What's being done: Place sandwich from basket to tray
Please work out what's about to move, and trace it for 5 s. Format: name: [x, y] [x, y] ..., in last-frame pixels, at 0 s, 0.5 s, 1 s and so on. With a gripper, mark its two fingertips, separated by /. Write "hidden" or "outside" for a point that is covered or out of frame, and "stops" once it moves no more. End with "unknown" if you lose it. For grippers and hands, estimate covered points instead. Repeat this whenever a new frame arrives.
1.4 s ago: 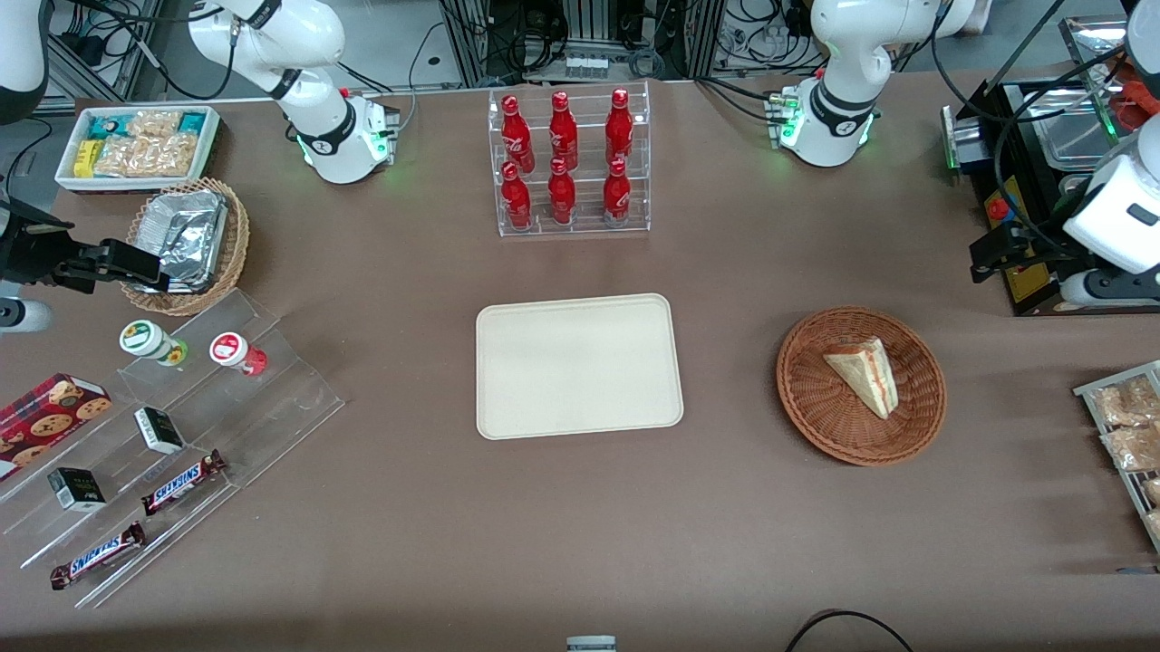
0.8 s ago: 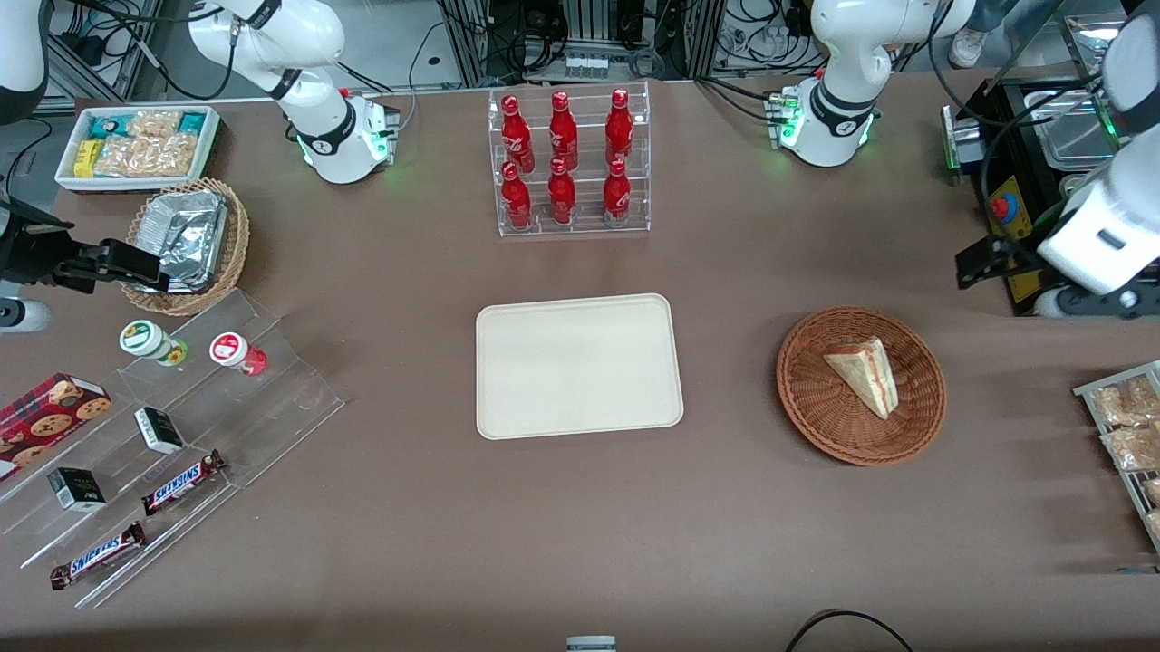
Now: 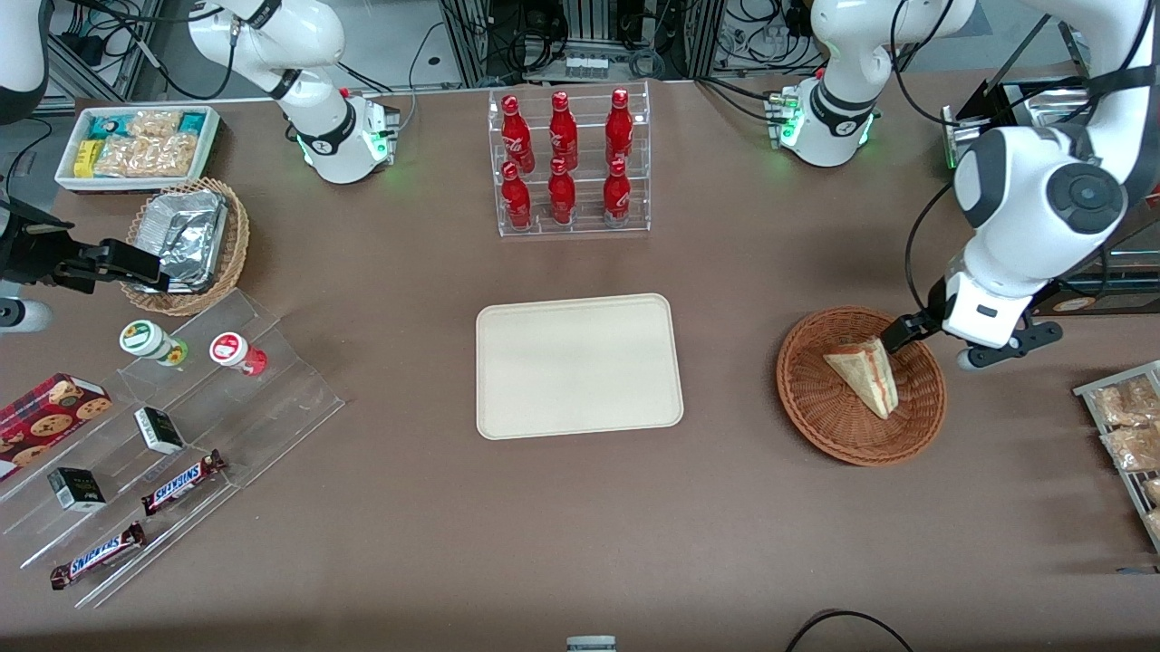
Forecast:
triangular sandwich: [866, 373] [866, 376] [866, 378] [866, 379] [866, 380] [870, 370] [759, 338] [685, 345] [613, 353] [582, 361] [579, 364]
gripper: [891, 348]/[941, 329] [871, 363]/[912, 338] [856, 369]/[895, 344] [850, 367]/[886, 345] [860, 365]/[873, 357] [869, 350]/[876, 346] [761, 308]/[771, 307] [656, 301]/[665, 300] [597, 324]/[605, 324] [577, 336]/[585, 336] [577, 344]/[585, 344]

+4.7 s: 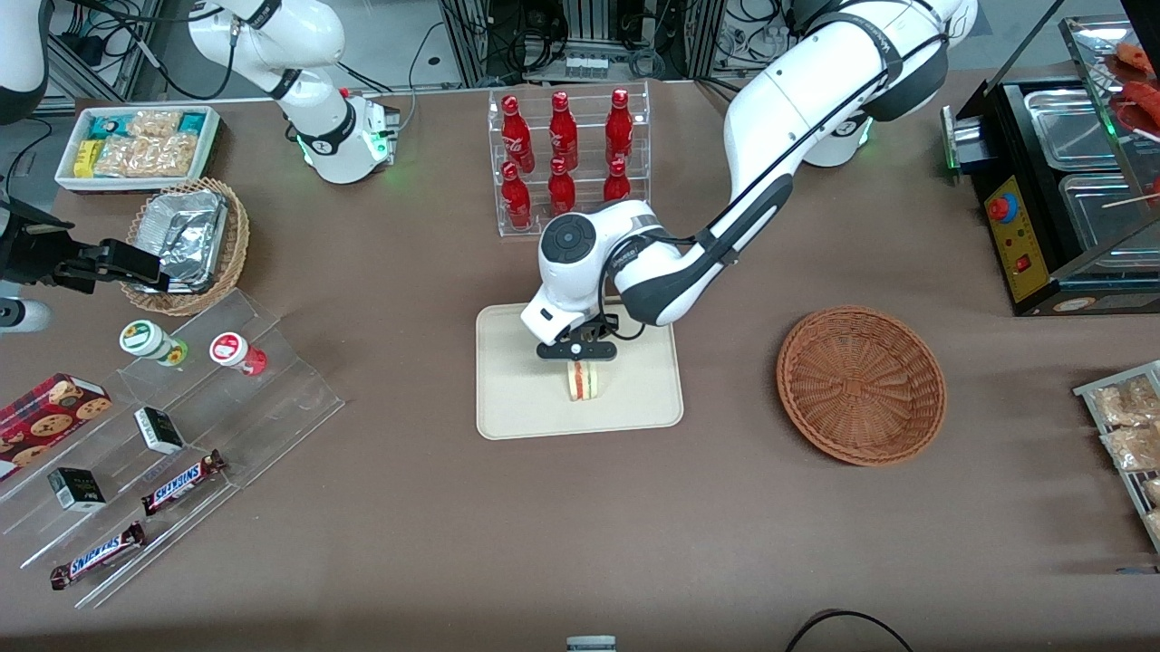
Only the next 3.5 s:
gripper: [578, 342]/[586, 341] [574, 344]/[585, 344] [560, 344]/[603, 343] [613, 343]/[669, 328] [713, 339]/[776, 324] [826, 310]/[898, 301] [920, 280]/[993, 277] [951, 270]/[1025, 265]

